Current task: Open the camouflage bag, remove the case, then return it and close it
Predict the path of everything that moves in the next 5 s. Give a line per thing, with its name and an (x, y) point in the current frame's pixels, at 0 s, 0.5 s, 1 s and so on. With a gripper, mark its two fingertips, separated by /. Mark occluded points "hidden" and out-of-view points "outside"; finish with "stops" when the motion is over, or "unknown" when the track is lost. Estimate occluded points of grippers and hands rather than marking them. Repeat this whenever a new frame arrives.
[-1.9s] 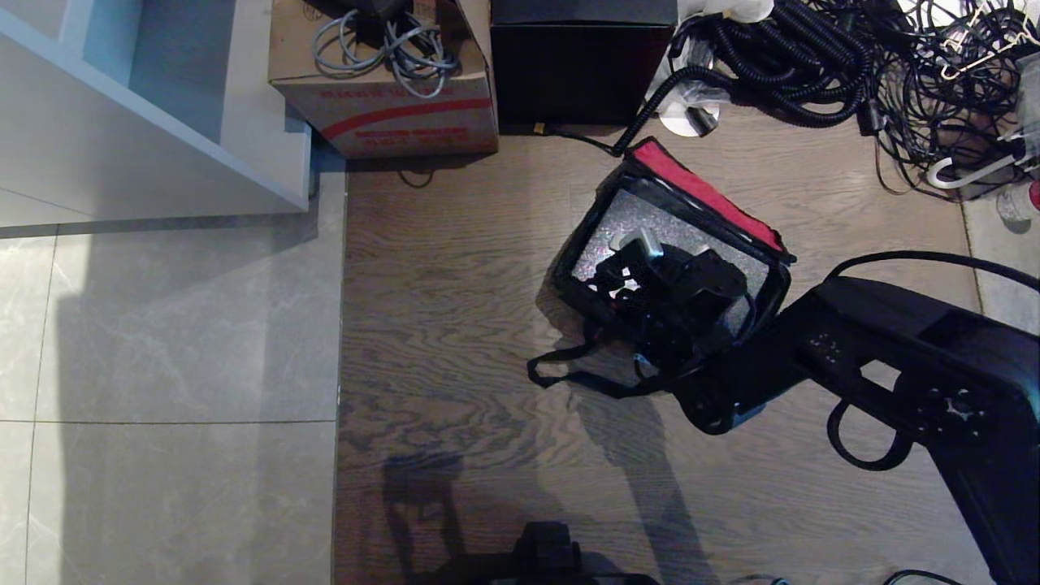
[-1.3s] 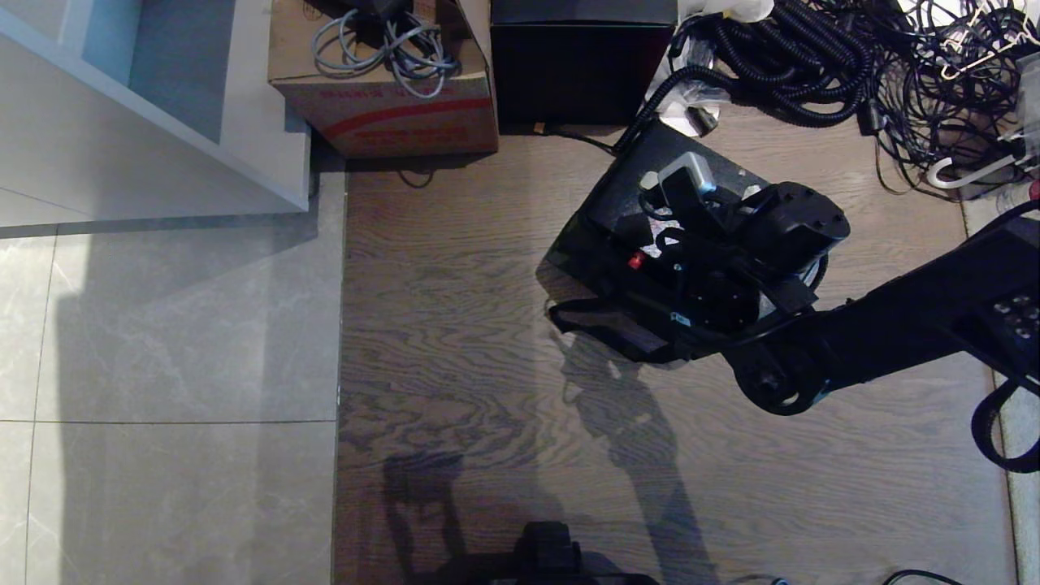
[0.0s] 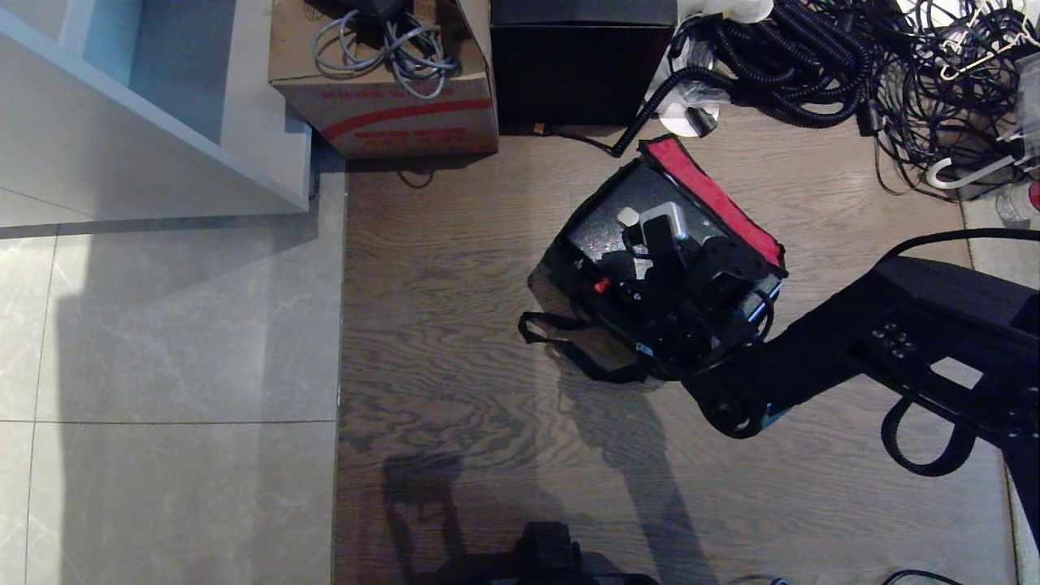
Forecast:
camouflage bag: (658, 263) (662, 261) (670, 255) (674, 252) (677, 249) (678, 247) (682, 245) (686, 244) (682, 247) (676, 253) (675, 253)
black case with handle: (665, 268) (673, 258) (694, 240) (725, 216) (760, 192) (800, 177) (820, 181) (838, 190) (869, 186) (904, 172) (873, 199)
robot's right gripper: (703, 221)/(711, 219) (713, 211)/(721, 209) (743, 179)/(752, 176) (778, 145)/(789, 141) (825, 111)/(837, 106) (898, 92)/(911, 87) (938, 101)/(950, 96) (940, 120)/(951, 115) (978, 120)/(990, 115) outside (997, 138)/(1009, 135)

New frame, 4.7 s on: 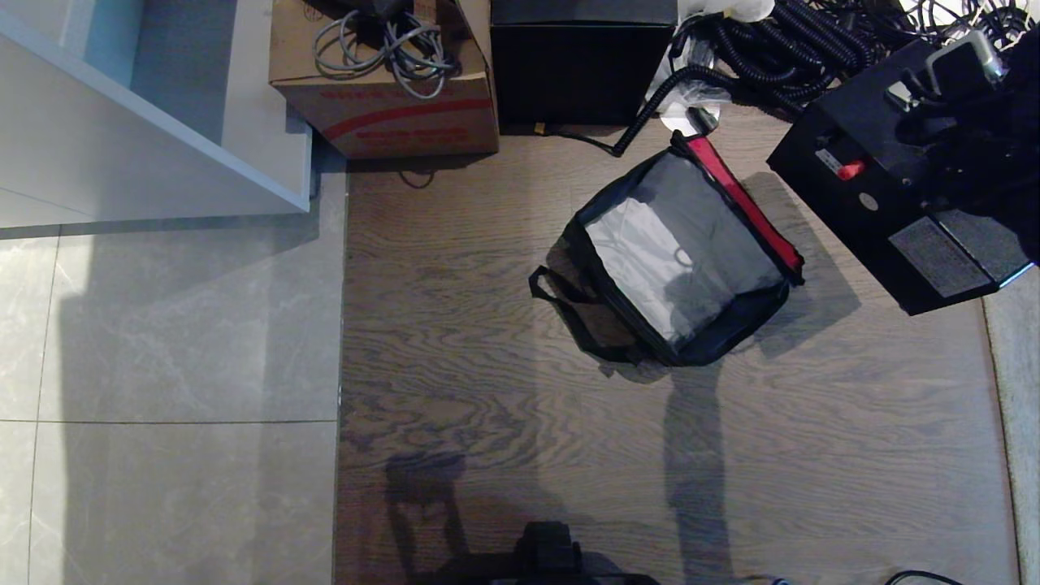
black case with handle: (910, 175) (855, 211) (840, 243) (838, 251) (837, 256) stops
robot's right gripper: outside (968, 160)/(978, 157) (918, 221)/(927, 219) (866, 274)/(892, 265) (814, 307)/(872, 283) (860, 320)/(937, 288) (1036, 394)/(1038, 393) outside outside outside outside

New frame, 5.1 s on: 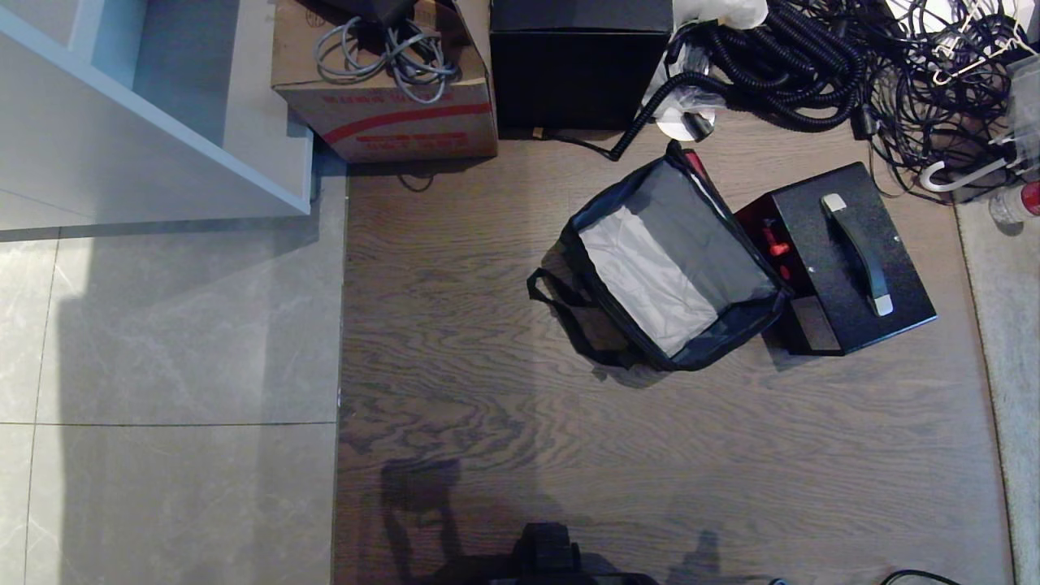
robot's right gripper: outside outside outside outside outside outside (989, 322)/(991, 322) (825, 246)/(834, 246) (800, 252)/(849, 243) (861, 238)/(939, 208) (845, 231)/(927, 204)

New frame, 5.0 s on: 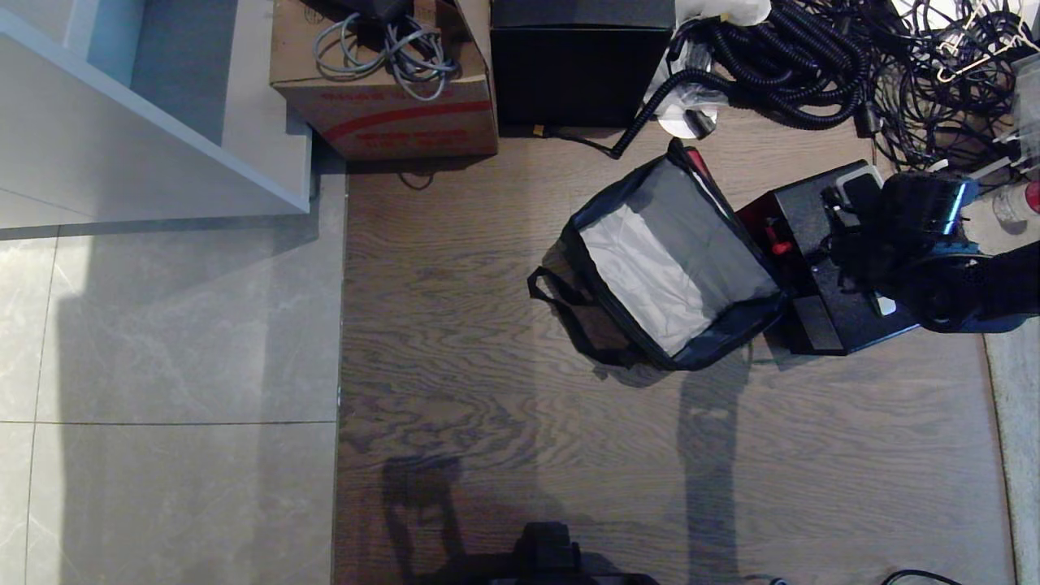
black case with handle: (837, 260) (839, 259) (840, 259) (843, 257) (861, 234) (877, 212) (876, 203) stops
robot's right gripper: (845, 231)/(927, 204) (877, 229)/(954, 194) (893, 247)/(965, 212) (901, 248)/(937, 232) (919, 228)/(934, 222) (992, 161)/(1002, 157) outside (985, 170)/(996, 165) (906, 184)/(962, 157) (896, 183)/(967, 150) (898, 195)/(949, 172)

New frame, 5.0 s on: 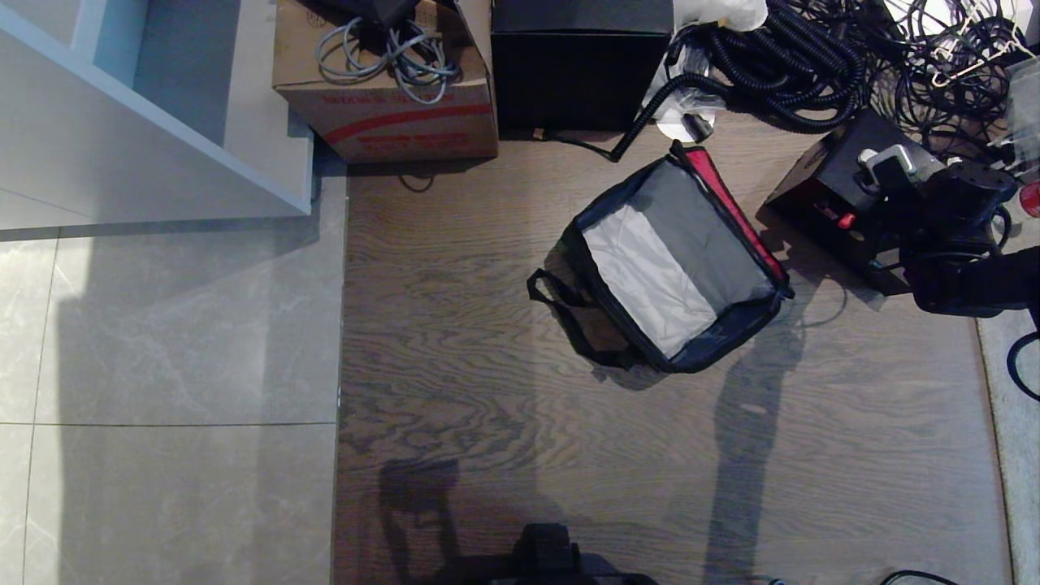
black case with handle: (876, 203) (876, 206) (874, 219) (870, 253) (868, 265) (867, 254) (863, 245) stops
robot's right gripper: (898, 195)/(949, 172) (919, 198)/(924, 196) (910, 221)/(915, 219) (897, 273)/(902, 271) (901, 284)/(907, 282) (901, 258)/(907, 256) (875, 247)/(881, 245) (875, 233)/(889, 228) (869, 230)/(913, 211) (890, 208)/(948, 172) (904, 208)/(934, 189)

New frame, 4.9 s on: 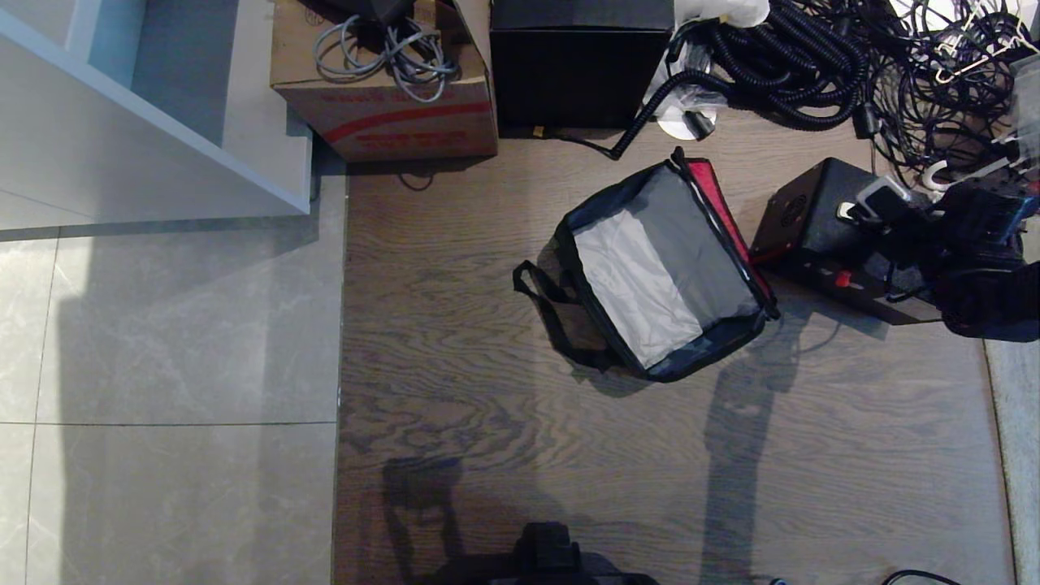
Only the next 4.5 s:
camouflage bag: (660, 268) (660, 268) (658, 273) (658, 273) (658, 273) (658, 273) (658, 273) (651, 269) (639, 263) (624, 258)
black case with handle: (865, 242) (864, 243) (863, 252) (863, 252) (863, 252) (863, 252) (863, 252) (854, 251) (839, 246) (823, 240)
robot's right gripper: (900, 208)/(940, 183) (915, 211)/(923, 206) (921, 241)/(926, 239) (921, 245)/(923, 244) (979, 221)/(981, 220) (1001, 239)/(1003, 239) (1006, 293)/(1008, 293) (943, 308)/(945, 308) (871, 320)/(873, 321) (877, 304)/(879, 305)

